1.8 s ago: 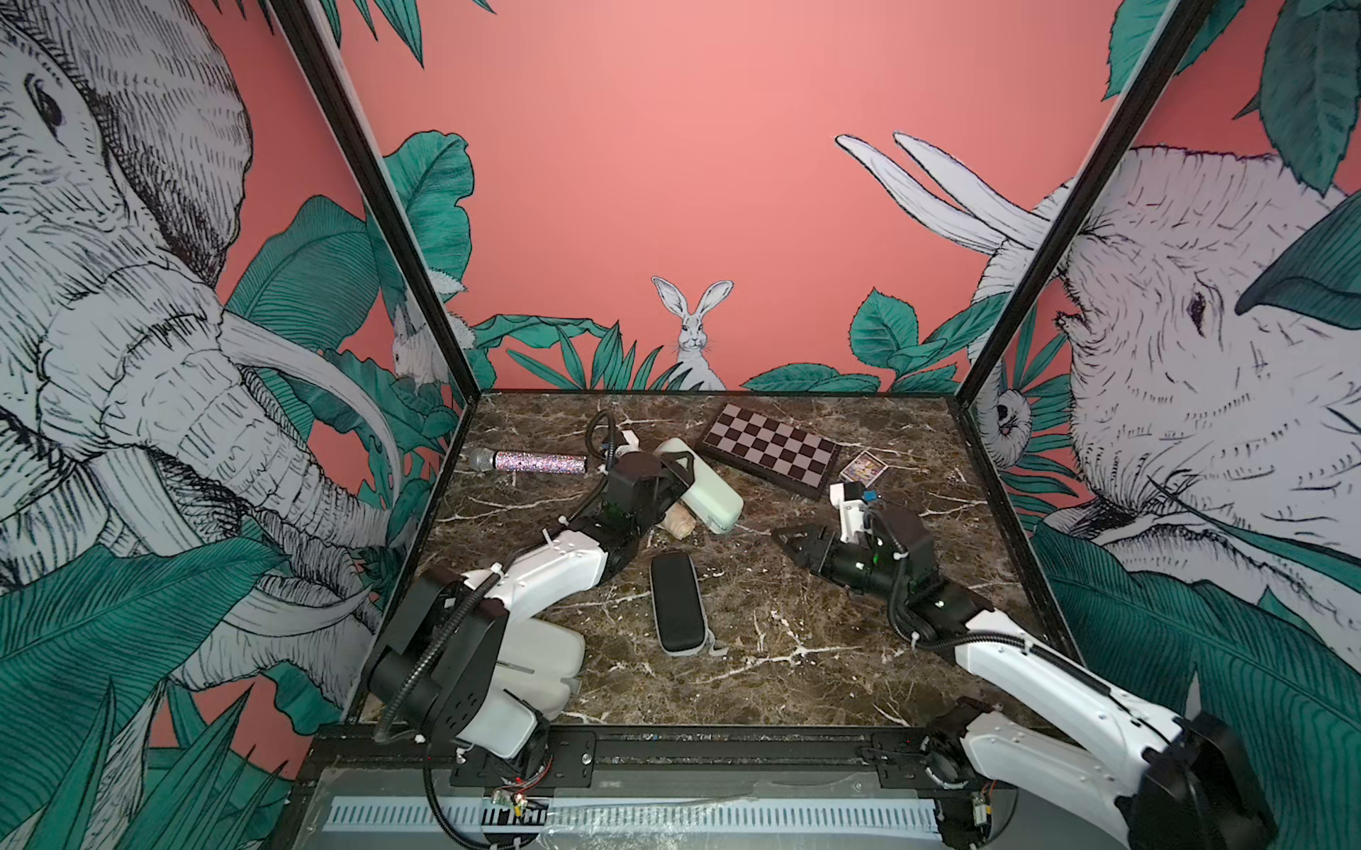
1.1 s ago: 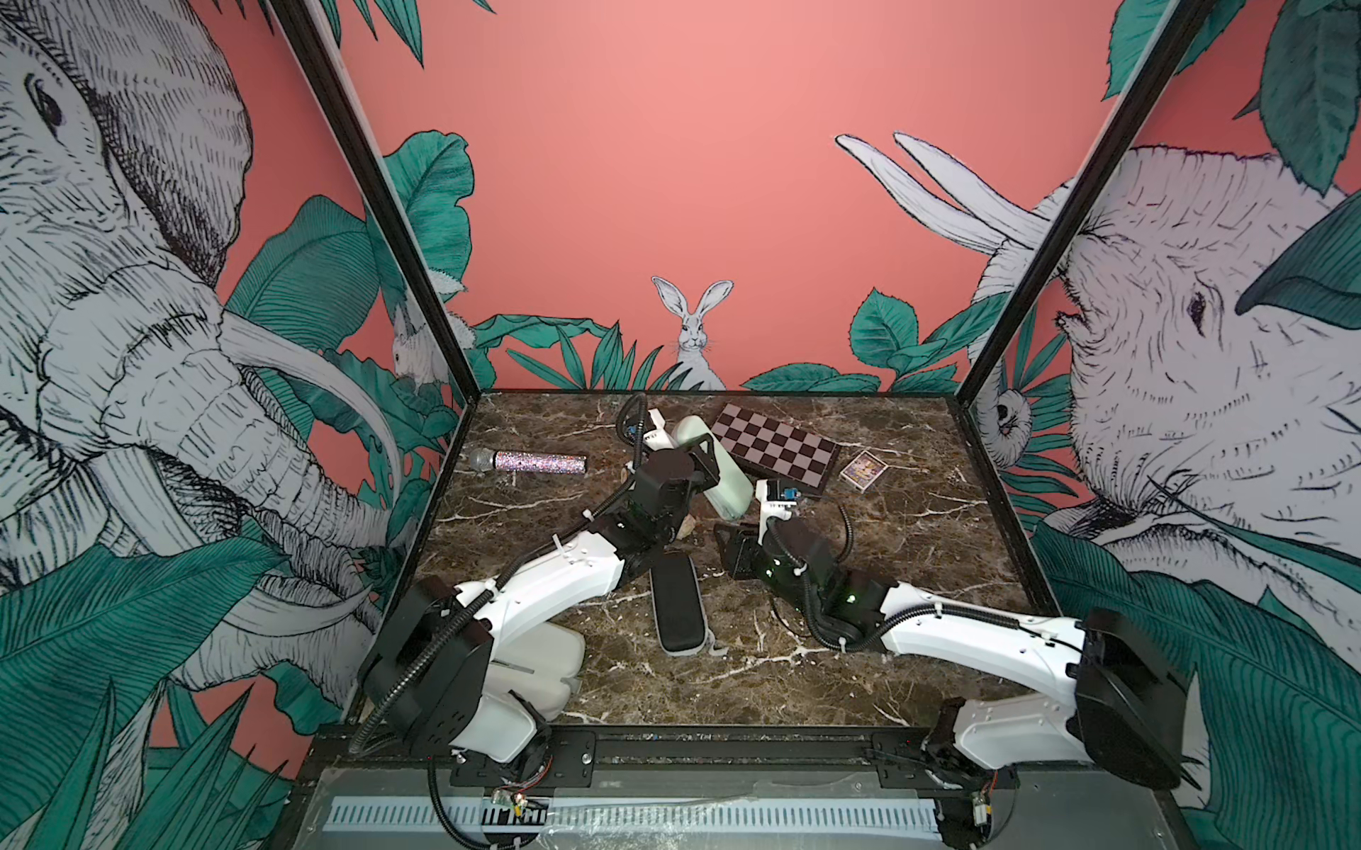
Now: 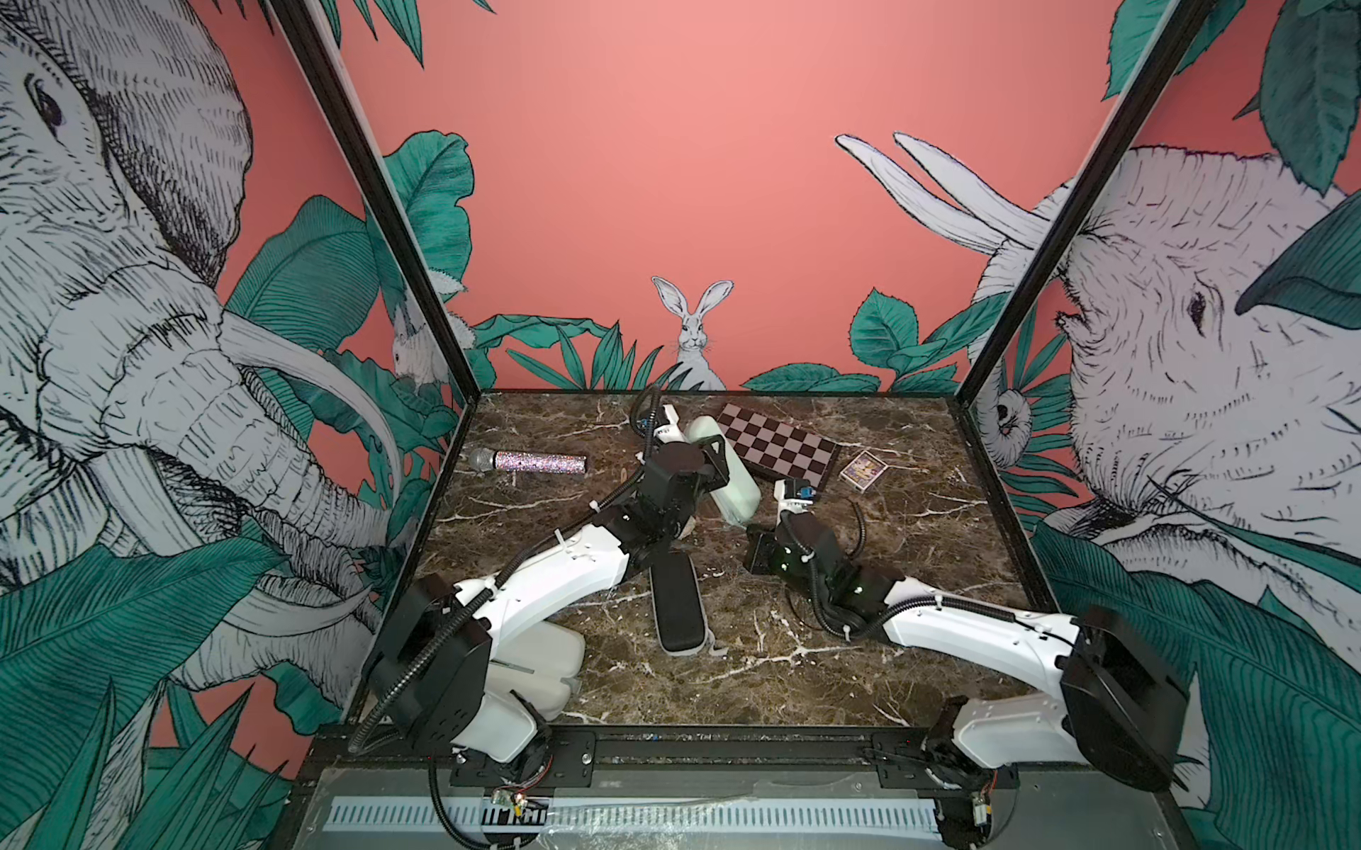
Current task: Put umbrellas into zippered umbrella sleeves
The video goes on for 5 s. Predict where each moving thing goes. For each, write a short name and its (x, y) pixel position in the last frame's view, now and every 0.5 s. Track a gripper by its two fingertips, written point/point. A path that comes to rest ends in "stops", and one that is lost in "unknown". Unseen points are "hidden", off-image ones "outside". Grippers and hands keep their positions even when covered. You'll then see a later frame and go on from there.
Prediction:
robot's left gripper: (702, 445)/(719, 438) (701, 447)/(718, 439) (719, 449)/(736, 443) (718, 447)/(737, 443) (710, 453)/(729, 450) (718, 449)/(738, 447) (719, 453)/(738, 451) (717, 460)/(738, 460) (711, 447)/(730, 447) (711, 442)/(727, 440) (722, 436)/(738, 435)
robot's right gripper: (747, 528)/(749, 528) (725, 540)/(742, 537) (721, 532)/(743, 531) (738, 528)/(739, 528) (754, 540)/(761, 540) (716, 540)/(733, 537) (724, 531)/(733, 530) (748, 534)/(749, 534) (724, 536)/(736, 533) (728, 537)/(741, 531) (745, 518)/(759, 511)

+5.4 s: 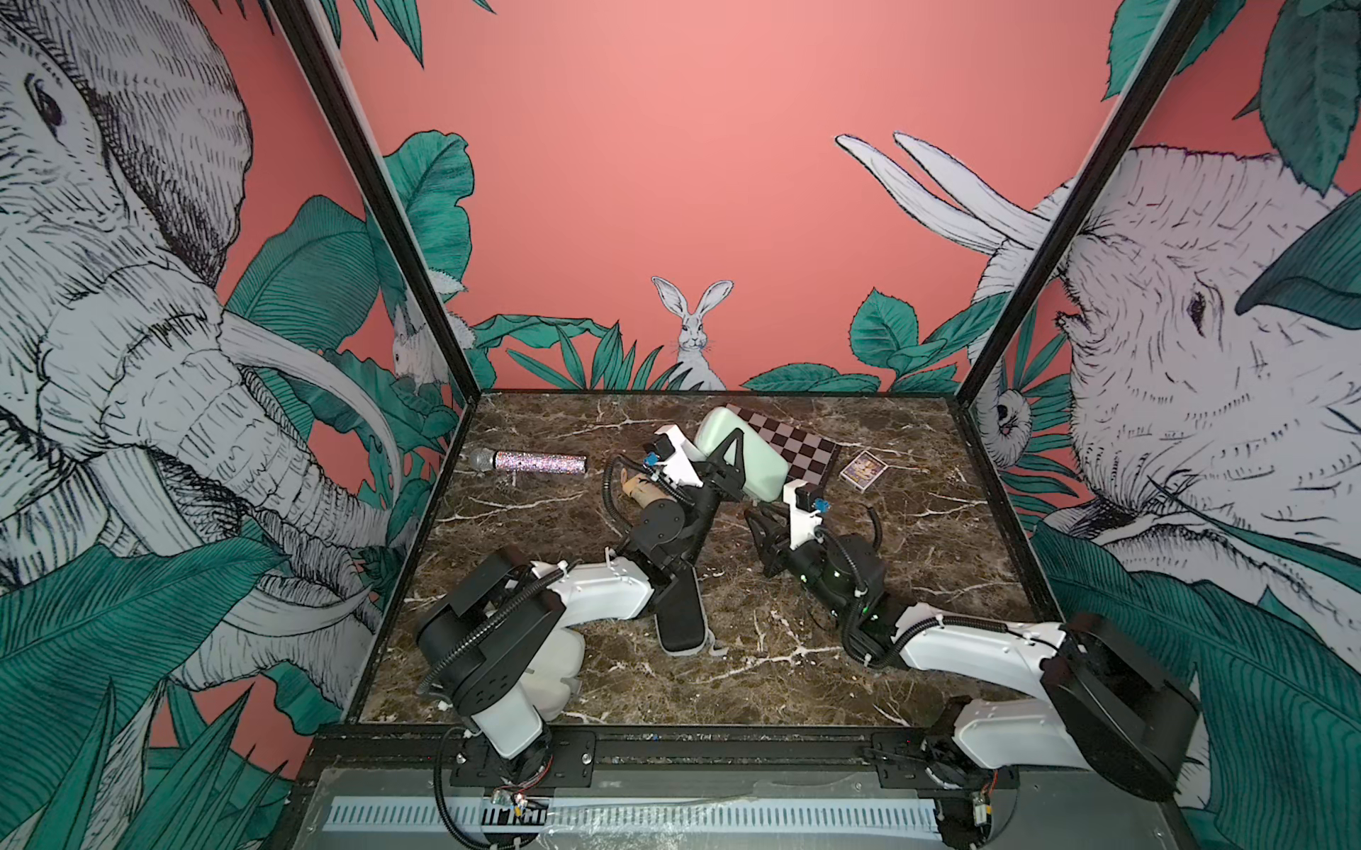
mint green zippered umbrella sleeve: (740, 453) (737, 451) (743, 453) (750, 455) (751, 456) (756, 460) (746, 470) (710, 465) (723, 465) stops
robot's left gripper: (725, 432)/(741, 432) (722, 431)/(738, 430) (733, 436)/(748, 435) (734, 436)/(749, 435) (734, 436)/(749, 435) (736, 436)/(751, 436) (729, 442)/(743, 440) (697, 443)/(710, 439) (707, 441)/(720, 438) stops
robot's right gripper: (744, 512)/(757, 506) (740, 507)/(749, 502) (736, 502)/(742, 499) (746, 505)/(753, 503) (751, 504)/(753, 504) (761, 513)/(762, 512) (773, 522)/(774, 522) (771, 532)/(781, 527) (726, 535)/(739, 526) (723, 522)/(734, 516) (730, 516)/(737, 514)

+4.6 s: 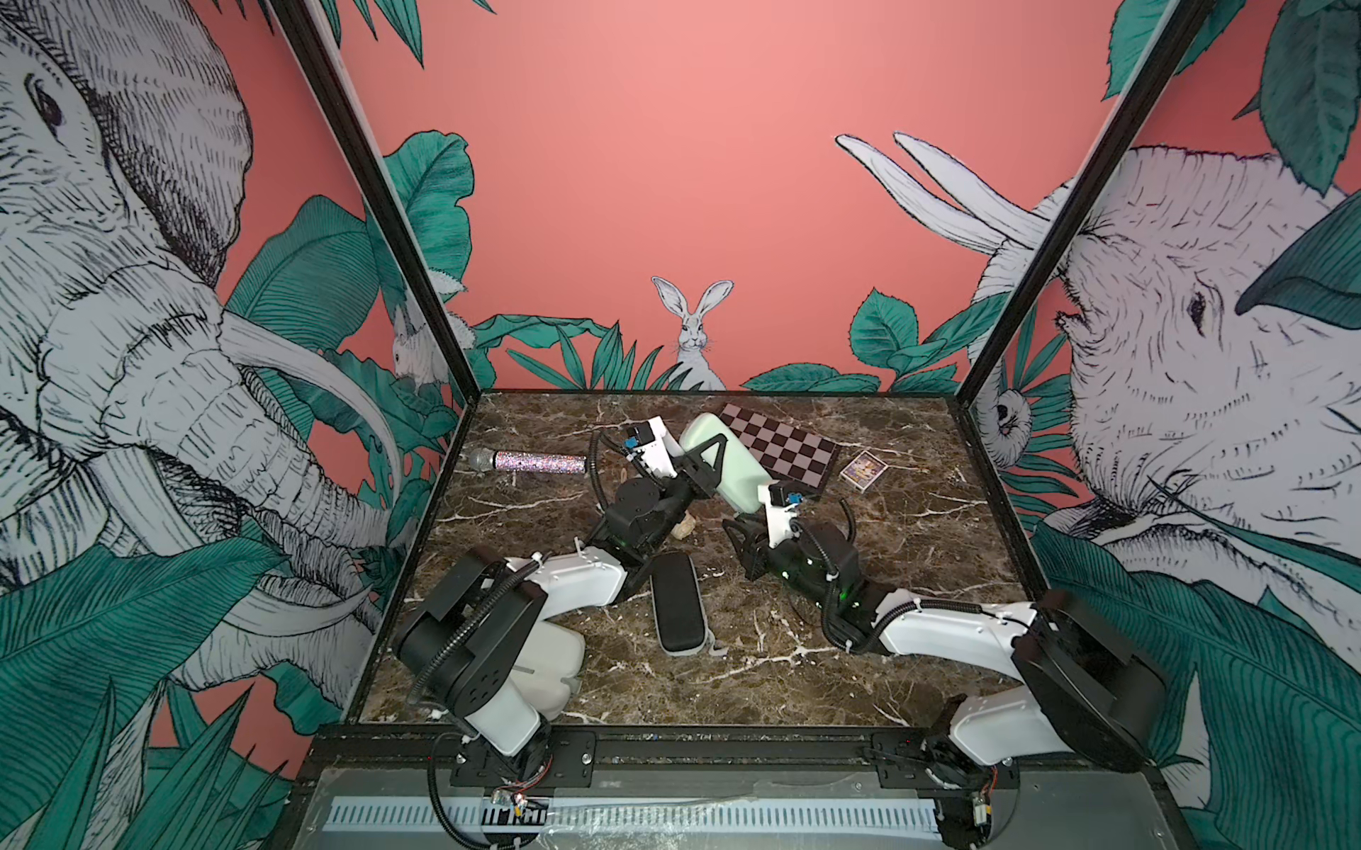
mint green zippered umbrella sleeve: (725, 463) (728, 463) (735, 468) (742, 469) (744, 479) (746, 501) (778, 542) (772, 574) (751, 567) (749, 565) (768, 564)
robot's left gripper: (712, 440)/(724, 438) (714, 440)/(726, 438) (716, 441)/(728, 439) (729, 444)/(741, 441) (727, 459)/(737, 455) (744, 480)/(754, 476) (779, 520)/(790, 516) (745, 540)/(774, 537) (734, 532)/(772, 551) (718, 570)/(758, 597) (732, 572)/(758, 589)
robot's right gripper: (724, 521)/(735, 516) (732, 515)/(737, 513) (746, 520)/(747, 520) (767, 529)/(768, 528) (782, 532)/(783, 531) (784, 532)/(785, 532) (807, 570)/(808, 569) (798, 593)/(799, 593) (769, 595)/(770, 594) (759, 591)/(760, 591) (770, 587)/(771, 587)

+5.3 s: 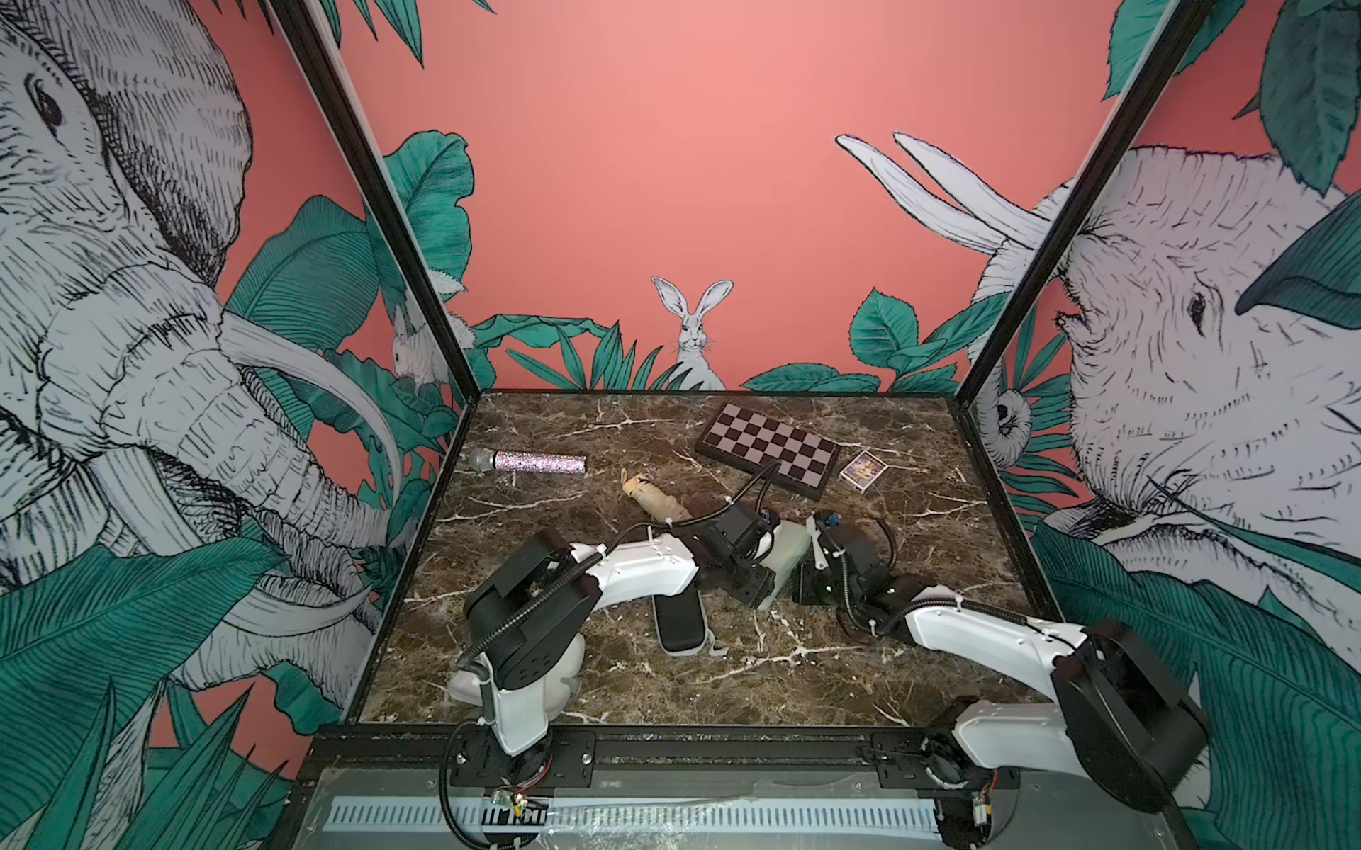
mint green zippered umbrella sleeve: (780, 563) (780, 564) (764, 544) (749, 530) (746, 531) (746, 531) (736, 544) (731, 535) (726, 526) stops
robot's left gripper: (745, 571)/(770, 589) (749, 570)/(772, 588) (714, 524)/(746, 551) (748, 506)/(781, 545) (749, 507)/(768, 552) (751, 513)/(758, 542) (740, 523)/(741, 554) (728, 499)/(727, 532) stops
robot's right gripper: (795, 573)/(796, 573) (821, 545)/(822, 545) (819, 578)/(820, 578) (826, 547)/(830, 547) (818, 548)/(822, 548) (813, 555)/(820, 554) (800, 564)/(813, 559) (783, 555)/(796, 540) (767, 556)/(778, 540) (761, 536)/(773, 523) (767, 527)/(770, 524)

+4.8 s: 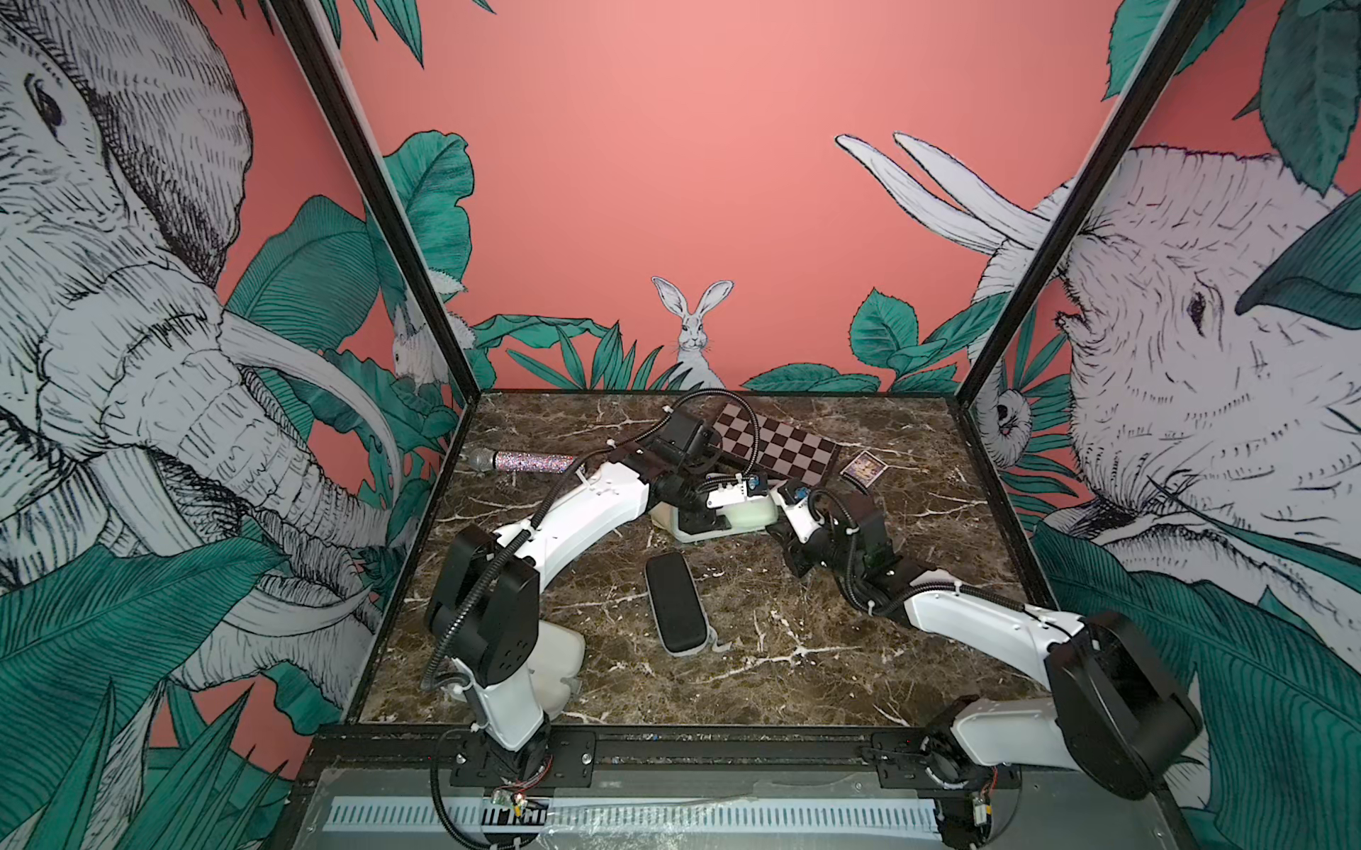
mint green zippered umbrella sleeve: (723, 518) (729, 518) (741, 524) (746, 529) (744, 534) (733, 554) (732, 563) (732, 565) (732, 565) (735, 561) (740, 555)
robot's left gripper: (731, 496)/(732, 528) (737, 497)/(737, 528) (747, 506)/(746, 535) (750, 509)/(747, 537) (747, 514)/(744, 541) (744, 515)/(741, 542) (740, 508)/(751, 534) (725, 529)/(746, 539) (721, 542)/(739, 546) (723, 541)/(739, 544) (732, 534)/(749, 538)
robot's right gripper: (765, 528)/(769, 524) (778, 527)/(781, 525) (789, 536)/(791, 534) (795, 544)/(797, 542) (797, 546)/(804, 539) (794, 548)/(806, 536) (796, 579)/(815, 572) (773, 611)/(794, 599) (761, 603)/(779, 593) (771, 595)/(776, 592) (786, 579)/(787, 579)

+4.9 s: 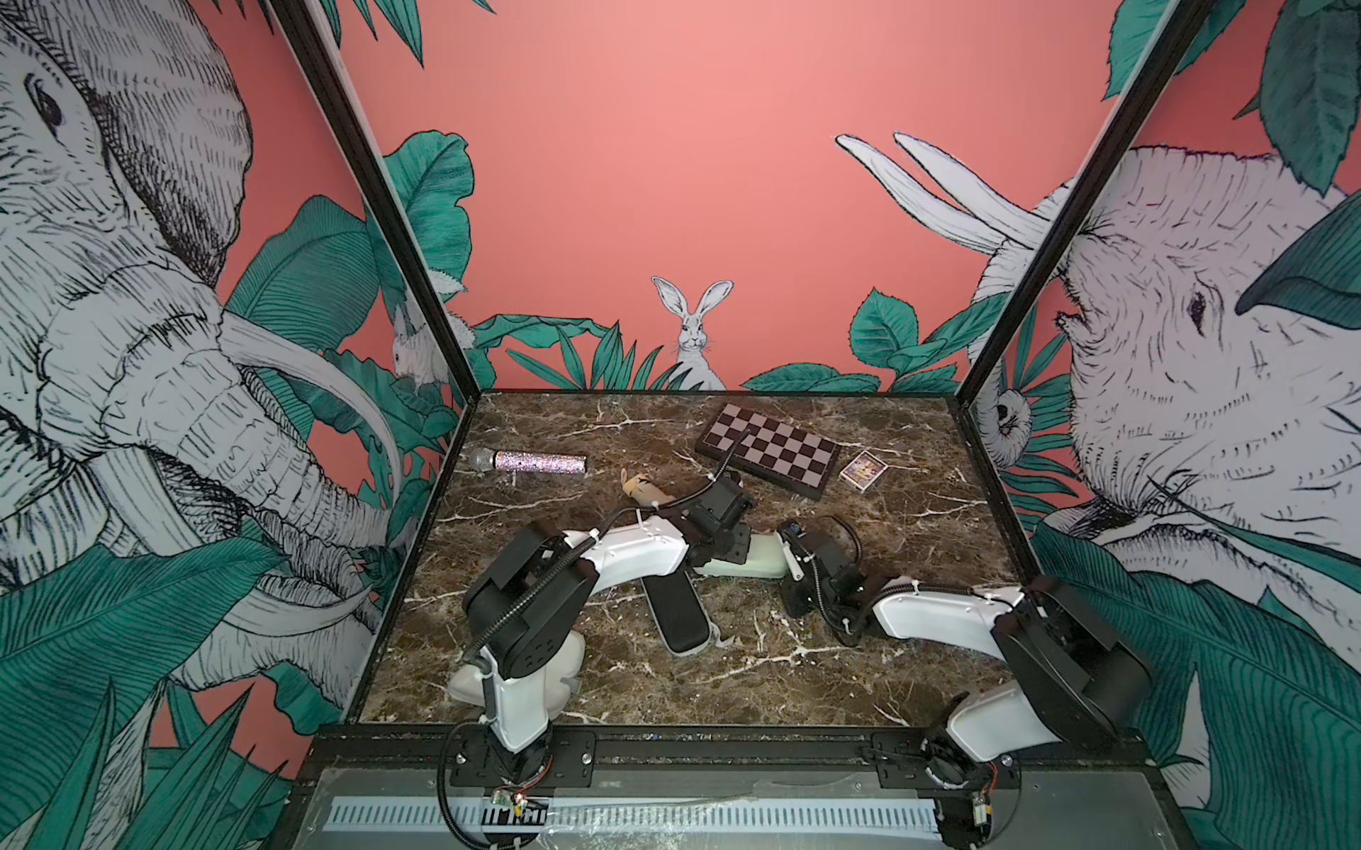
mint green zippered umbrella sleeve: (740, 555) (742, 557) (744, 561) (752, 547) (761, 532) (766, 523) (766, 521) (800, 529) stops
black zippered umbrella sleeve: (674, 603) (674, 603) (674, 603) (674, 603) (674, 603) (674, 603) (674, 603) (674, 603) (674, 603) (674, 603) (732, 570)
robot's left gripper: (728, 539)/(744, 542) (744, 517)/(772, 528) (710, 556)/(749, 561) (719, 553)/(756, 554) (734, 528)/(756, 529) (733, 523)/(755, 523) (735, 521)/(759, 521) (769, 527)/(796, 531) (707, 533)/(745, 541) (623, 604)/(668, 600) (708, 582)/(735, 578)
robot's right gripper: (787, 579)/(788, 578) (772, 595)/(773, 595) (761, 602)/(762, 601) (761, 604)/(762, 604) (792, 575)/(793, 574) (797, 558)/(799, 558) (799, 558)/(800, 557) (824, 579)/(825, 579) (819, 569)/(842, 569) (786, 542)/(817, 539) (797, 541)/(828, 539)

